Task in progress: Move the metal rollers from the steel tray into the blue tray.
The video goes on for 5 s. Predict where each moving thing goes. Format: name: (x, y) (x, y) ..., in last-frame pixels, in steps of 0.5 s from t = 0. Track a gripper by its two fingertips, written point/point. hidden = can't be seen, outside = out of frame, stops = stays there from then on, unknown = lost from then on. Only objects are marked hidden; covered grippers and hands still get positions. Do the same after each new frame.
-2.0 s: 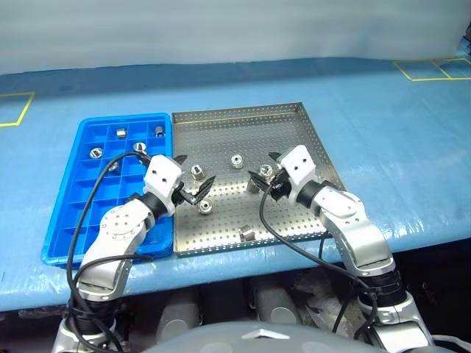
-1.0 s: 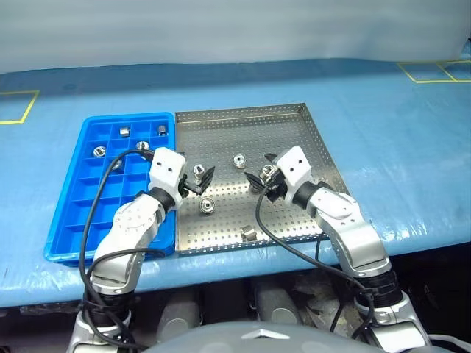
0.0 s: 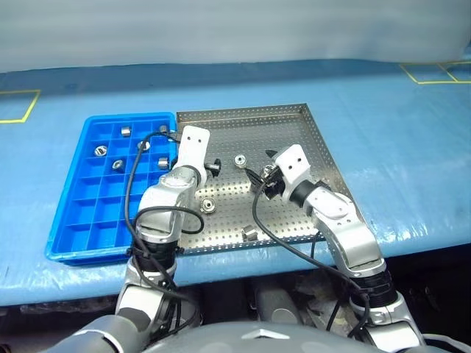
metal roller: hidden hidden hidden hidden (128, 143) hidden hidden (98, 185) (82, 196) stops
left gripper: (189, 157)/(219, 160) (189, 163)/(215, 167) (191, 169)/(208, 171) (191, 165)/(208, 168) (119, 144)/(138, 145) (94, 163)/(114, 162) (90, 176)/(110, 175) (132, 135)/(172, 138) (184, 177)/(212, 196) (191, 197)/(215, 215) (195, 201)/(213, 212)
right gripper: (244, 168)/(266, 152) (246, 167)/(268, 152) (247, 167)/(269, 152) (248, 166)/(270, 151) (243, 167)/(264, 151) (239, 168)/(260, 150) (237, 168)/(258, 150) (240, 170)/(261, 150) (253, 173)/(275, 155) (252, 171)/(274, 154) (251, 169)/(274, 153)

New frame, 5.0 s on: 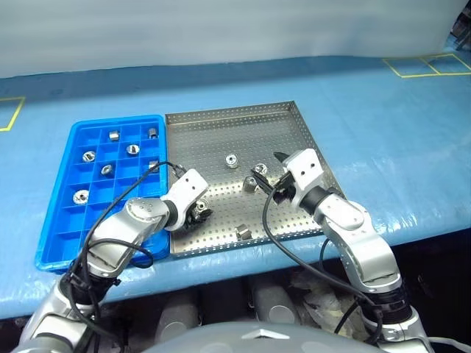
metal roller: (81, 197) (81, 197) (85, 194) hidden hidden hidden (88, 192) (71, 204) (59, 214) stops
metal roller: (201, 206) (203, 191) (155, 159) (86, 187) (113, 200) (116, 202) hidden (93, 221) (83, 229) stops
metal roller: (249, 185) (249, 185) (252, 185) (258, 185) hidden hidden (255, 185) (242, 184) (234, 183) (233, 183) (216, 180)
metal roller: (261, 171) (261, 171) (264, 171) (269, 173) hidden hidden (267, 172) (252, 170) (242, 169) stops
metal roller: (231, 161) (231, 161) (235, 161) (241, 161) (248, 163) (247, 162) (238, 161) (224, 161) hidden hidden hidden
metal roller: (244, 232) (244, 232) (246, 233) (250, 233) (255, 235) (254, 234) (248, 233) (238, 232) (231, 232) stops
left gripper: (195, 201)/(213, 212) (197, 186)/(215, 193) (146, 156)/(164, 157) (77, 186)/(98, 185) (103, 197)/(124, 196) (115, 187)/(146, 191) (185, 152)/(217, 165) (227, 163)/(251, 181) (227, 175)/(249, 190) (228, 177)/(246, 187) (210, 174)/(227, 182)
right gripper: (251, 169)/(274, 153) (249, 168)/(272, 152) (246, 170)/(267, 152) (238, 173)/(258, 154) (233, 174)/(252, 154) (236, 173)/(257, 153) (252, 168)/(274, 151) (258, 173)/(281, 157) (260, 171)/(284, 155) (259, 170)/(283, 154) (252, 172)/(275, 156)

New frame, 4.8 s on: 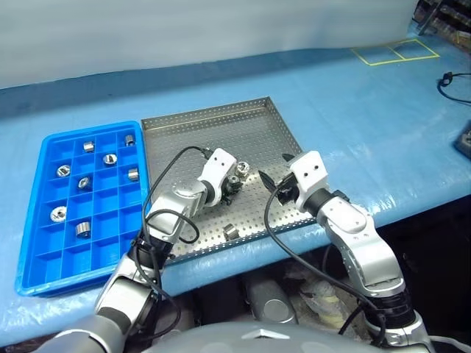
metal roller: (59, 214) hidden hidden (107, 180) (110, 178) hidden (88, 189) (89, 188) (89, 189) hidden (100, 181)
metal roller: (83, 229) hidden hidden (125, 198) (127, 196) hidden (109, 207) (110, 207) (109, 207) hidden (119, 200)
metal roller: (233, 182) (190, 176) (143, 195) (99, 218) (84, 221) hidden (76, 234) (77, 233) (77, 233) hidden hidden
metal roller: (242, 169) (247, 170) (265, 172) (282, 176) (285, 177) hidden (269, 173) (270, 173) (272, 171) (221, 164) (172, 162)
metal roller: hidden (220, 161) (235, 162) (253, 163) (256, 163) (253, 163) (245, 162) (241, 162) (241, 161) (243, 161) (249, 162)
metal roller: (231, 232) (234, 232) (246, 233) (258, 235) (259, 235) (257, 235) (252, 234) (249, 234) (249, 234) (251, 234) (254, 235)
left gripper: (227, 176)/(243, 185) (184, 169)/(203, 178) (137, 187)/(159, 195) (91, 212)/(116, 215) (69, 214)/(100, 213) (110, 179)/(146, 184) (174, 159)/(204, 173) (197, 168)/(224, 185) (200, 172)/(227, 190) (150, 169)/(181, 182) (112, 182)/(148, 192)
right gripper: (258, 170)/(282, 154) (244, 176)/(265, 158) (229, 190)/(245, 168) (218, 203)/(231, 178) (218, 201)/(231, 177) (228, 183)/(244, 162) (250, 171)/(269, 156) (259, 176)/(278, 165) (263, 176)/(279, 166) (212, 170)/(229, 158) (164, 170)/(180, 155)

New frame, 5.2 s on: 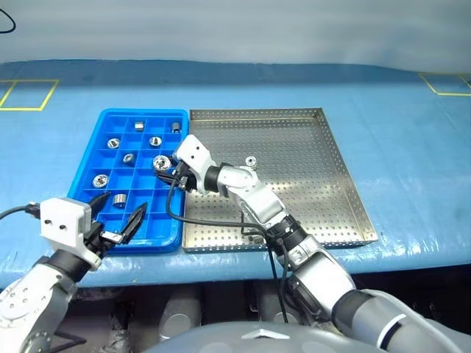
metal roller: (100, 181) (101, 180) (102, 179) (103, 179) (107, 177) (112, 174) (116, 168) (128, 163) (133, 159) (134, 158) (125, 162)
metal roller: (119, 200) hidden (120, 198) (122, 197) (125, 196) (130, 193) (130, 189) (140, 184) (145, 181) (145, 180) (137, 184)
metal roller: hidden hidden hidden hidden hidden (99, 214) (98, 208) (105, 201) (110, 197) (111, 197) (103, 201)
metal roller: (162, 164) (165, 165) (163, 166) (163, 169) (165, 166) (164, 169) (152, 152) (147, 146) (152, 150) (157, 155) (161, 158)
metal roller: (251, 163) (251, 163) (252, 163) (253, 163) (255, 163) (260, 164) (267, 164) (278, 167) (284, 168) (285, 168) (276, 166)
metal roller: (255, 235) (255, 235) (255, 235) (257, 235) (258, 236) (261, 236) (265, 238) hidden hidden hidden hidden
left gripper: (110, 192)/(147, 202) (123, 191)/(158, 204) (135, 190)/(168, 205) (133, 193)/(167, 208) (134, 194)/(167, 208) (121, 205)/(158, 209) (114, 214)/(153, 213) (111, 214)/(150, 212) (113, 211)/(153, 211) (116, 207)/(155, 208) (118, 201)/(157, 204)
right gripper: (155, 173)/(171, 157) (158, 174)/(173, 158) (156, 174)/(172, 159) (157, 177)/(172, 161) (159, 175)/(174, 159) (158, 177)/(173, 162) (145, 160)/(160, 145) (142, 156)/(156, 139) (146, 160)/(160, 144) (151, 164)/(165, 148) (155, 167)/(169, 151)

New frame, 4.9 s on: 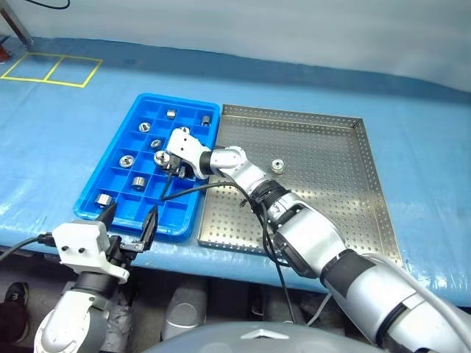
metal roller: (127, 161) (120, 164) (119, 165) (119, 165) (104, 174) (90, 182) (93, 180) (94, 180) hidden (99, 176) (100, 176)
metal roller: (138, 183) (132, 185) (131, 186) (131, 186) (119, 193) (106, 202) (110, 200) (111, 200) hidden (113, 196) (115, 196)
metal roller: (104, 200) (98, 204) (96, 205) (96, 205) (83, 215) (71, 227) (74, 225) (75, 224) (75, 223) hidden hidden
metal roller: (162, 159) (156, 154) (161, 159) (160, 169) hidden hidden hidden hidden (138, 179) (140, 178) (142, 177)
metal roller: (277, 166) (272, 165) (270, 165) (270, 165) (256, 162) (244, 161) (247, 164) (249, 152) (195, 173) (169, 189) (160, 194)
metal roller: hidden (267, 239) (266, 239) (266, 239) (258, 235) (250, 233) (253, 233) (253, 233) (254, 233) hidden hidden
left gripper: (116, 203)/(156, 204) (123, 195)/(162, 201) (123, 199)/(161, 204) (124, 196)/(163, 201) (166, 153)/(199, 164) (174, 163)/(203, 174) (170, 170)/(200, 179) (170, 169)/(200, 178) (131, 170)/(165, 177) (93, 176)/(132, 181) (87, 181)/(127, 185)
right gripper: (157, 168)/(170, 152) (150, 163)/(165, 148) (156, 168)/(170, 152) (146, 155)/(165, 133) (258, 140)/(283, 132) (238, 142)/(262, 135) (234, 158)/(257, 153) (238, 154)/(257, 147) (183, 180)/(200, 163) (159, 197)/(176, 178) (151, 202)/(168, 183)

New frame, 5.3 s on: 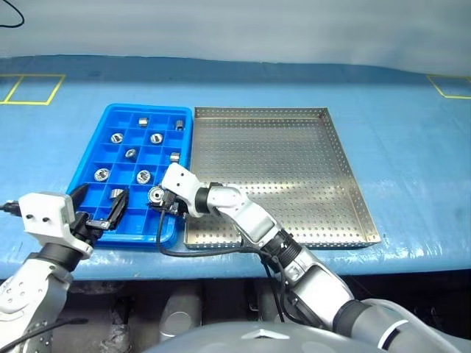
metal roller: (102, 175) (102, 174) hidden (88, 184) (90, 182) (94, 180) stops
metal roller: (117, 195) (118, 194) hidden (105, 204) (107, 202) (111, 200) stops
metal roller: (156, 196) (165, 199) hidden hidden hidden hidden hidden hidden hidden hidden hidden
metal roller: hidden hidden (253, 233) (250, 232) (248, 230) (247, 227) hidden (241, 210) hidden hidden hidden
left gripper: (88, 184)/(127, 188) (115, 175)/(151, 183) (162, 169)/(192, 180) (185, 171)/(214, 184) (184, 170)/(212, 183) (180, 171)/(208, 184) (178, 171)/(206, 184) stops
right gripper: (148, 204)/(163, 185) (178, 198)/(194, 168) (237, 196)/(249, 166) (248, 224)/(247, 192) (252, 237)/(237, 210) (248, 238)/(232, 220) (244, 234)/(231, 221) (241, 224)/(228, 212) (248, 212)/(236, 200) (248, 201)/(238, 189) (247, 190)/(236, 177)

